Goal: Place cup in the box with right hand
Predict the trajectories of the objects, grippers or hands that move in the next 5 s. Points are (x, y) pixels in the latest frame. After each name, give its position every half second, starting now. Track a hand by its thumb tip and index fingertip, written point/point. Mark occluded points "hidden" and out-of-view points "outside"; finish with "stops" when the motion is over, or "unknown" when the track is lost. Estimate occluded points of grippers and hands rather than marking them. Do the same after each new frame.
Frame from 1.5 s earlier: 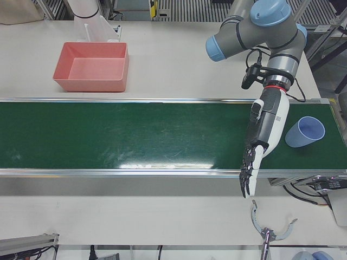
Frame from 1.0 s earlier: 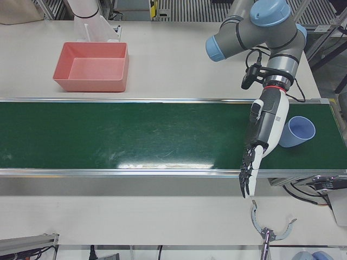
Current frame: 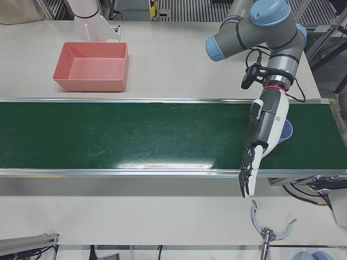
blue plastic cup: (275, 132) (263, 131) (250, 131) (238, 131) (227, 131) (217, 131) (205, 131) (194, 131) (183, 131) (172, 131) (161, 131)

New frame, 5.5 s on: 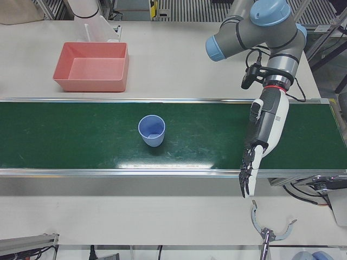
blue plastic cup: (152, 131) (137, 131) (122, 131) (110, 130) (98, 130) (86, 130) (75, 130) (63, 130) (52, 130) (41, 130) (31, 130)

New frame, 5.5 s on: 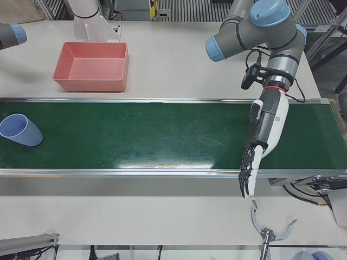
blue plastic cup: (21, 130) (9, 130) (1, 130) (0, 130) (0, 128) (0, 126) (10, 96) (20, 64) (55, 50) (72, 45) (75, 46)
left robot hand: outside (1, 112)/(0, 145) (2, 112)/(0, 145) (2, 112)/(0, 144) (4, 113)/(0, 141) (5, 113)/(0, 139) (17, 82)/(11, 107) (29, 50)/(23, 74) (62, 37)/(61, 59) (77, 32)/(81, 54) (74, 32)/(79, 59)

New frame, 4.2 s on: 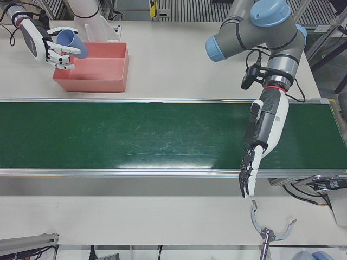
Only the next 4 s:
blue plastic cup: (72, 44) (72, 45) (85, 49) (105, 57) (114, 59) stops
left robot hand: (78, 32)/(80, 52) (77, 32)/(81, 56) (64, 32)/(71, 61) (44, 32)/(56, 65) outside outside outside outside outside

